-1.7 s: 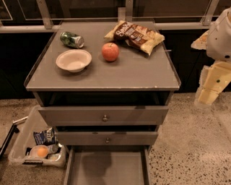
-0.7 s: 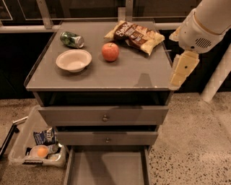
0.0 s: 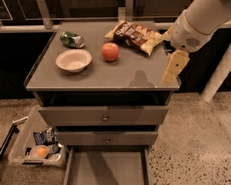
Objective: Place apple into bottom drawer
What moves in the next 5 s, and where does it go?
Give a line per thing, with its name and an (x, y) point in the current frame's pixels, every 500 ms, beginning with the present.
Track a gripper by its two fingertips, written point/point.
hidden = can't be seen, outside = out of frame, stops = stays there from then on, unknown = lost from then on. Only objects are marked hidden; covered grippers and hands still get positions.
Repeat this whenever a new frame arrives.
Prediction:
robot gripper: (165, 85)/(160, 37) (153, 75)/(149, 31) (140, 65)/(138, 24) (130, 59)/(129, 21) (125, 60)/(125, 22) (119, 62)/(120, 29) (116, 63)/(118, 33) (113, 64)/(117, 35) (111, 64)/(115, 35) (110, 65)/(116, 38) (109, 62)/(113, 42)

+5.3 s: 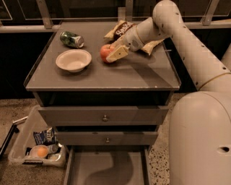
red apple: (109, 53) (109, 53) (109, 53) (110, 52) (113, 49) (125, 53) (136, 57) (144, 74) (147, 96) (145, 115) (145, 121)
robot gripper: (108, 60)/(110, 46) (108, 59)/(111, 46) (108, 59)/(111, 46) (109, 58)/(112, 44) (112, 56)/(115, 40) (123, 61)/(127, 43) (134, 66)/(139, 46) (141, 85)/(146, 62) (144, 110)/(148, 83) (142, 128)/(147, 102) (142, 133)/(146, 109)

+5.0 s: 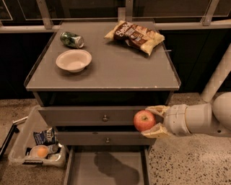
red apple: (145, 121) (141, 128) (142, 136) (142, 142) (139, 145) (135, 147) (129, 152) (126, 156) (126, 158) (124, 160) (121, 160)
robot gripper: (142, 133)/(146, 109) (139, 140)/(143, 117) (138, 147)/(144, 126) (138, 151)/(145, 132) (136, 154)/(143, 136) (132, 156)/(139, 138) (125, 161)/(132, 143) (122, 165)/(130, 148) (122, 166)/(130, 150) (120, 167)/(128, 152) (118, 168)/(126, 153)

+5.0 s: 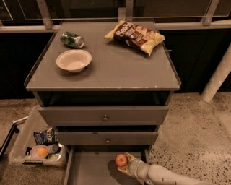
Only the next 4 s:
red apple: (121, 160) (120, 160) (119, 160) (118, 163) (117, 166) (117, 168) (117, 168) (117, 169) (118, 171)
robot gripper: (118, 168)/(126, 153) (117, 167)/(124, 152) (117, 167)/(123, 152) (116, 170)/(121, 155) (115, 173)/(120, 158) (115, 176)/(119, 160) (115, 176)/(119, 160) (116, 180)/(120, 157) (118, 184)/(122, 154)

